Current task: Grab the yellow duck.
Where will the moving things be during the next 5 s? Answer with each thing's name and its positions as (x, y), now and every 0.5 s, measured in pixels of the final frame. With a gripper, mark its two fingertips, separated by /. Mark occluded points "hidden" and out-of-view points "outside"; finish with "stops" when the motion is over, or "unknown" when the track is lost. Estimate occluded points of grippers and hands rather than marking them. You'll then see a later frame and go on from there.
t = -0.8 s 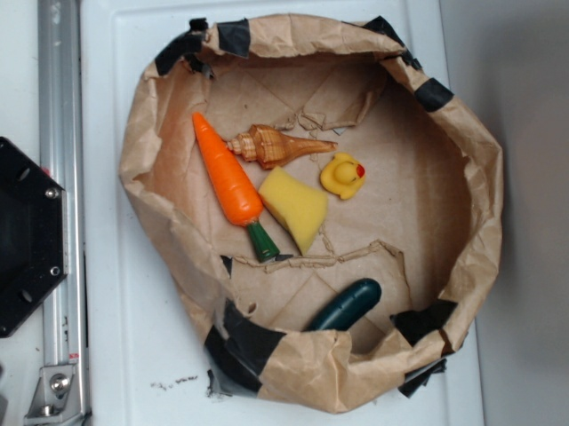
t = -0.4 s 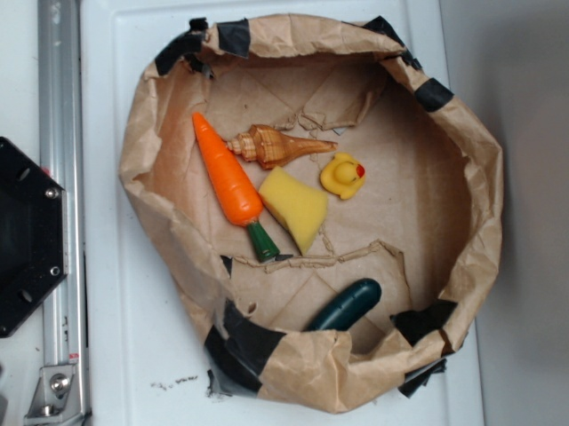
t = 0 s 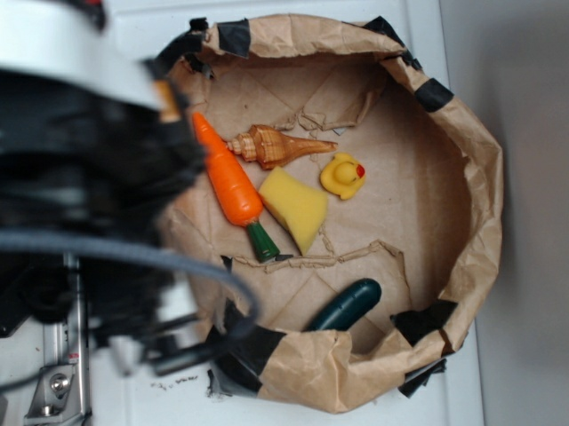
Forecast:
yellow rubber duck: (342, 176) (342, 176) (342, 176) (342, 176) (342, 176) (342, 176) (342, 176) hidden hidden hidden (356, 195)
black robot gripper: (147, 324)/(142, 169) (267, 277)/(260, 152) (348, 240)/(335, 139) (365, 224)/(343, 134) (366, 224)/(347, 138) (367, 223)/(346, 138) (370, 222)/(342, 142) (359, 228)/(339, 142) (355, 224)/(339, 145) (360, 217)/(345, 158) (366, 217)/(352, 176)

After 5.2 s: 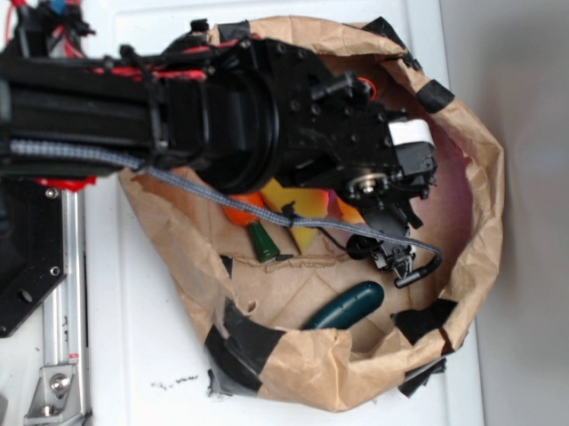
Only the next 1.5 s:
yellow rubber duck: (357, 202) (356, 214) (355, 226) (355, 236)
black robot gripper: (367, 223)/(353, 183) (367, 235)/(353, 195) (367, 248)/(353, 206) (367, 258)/(353, 216)

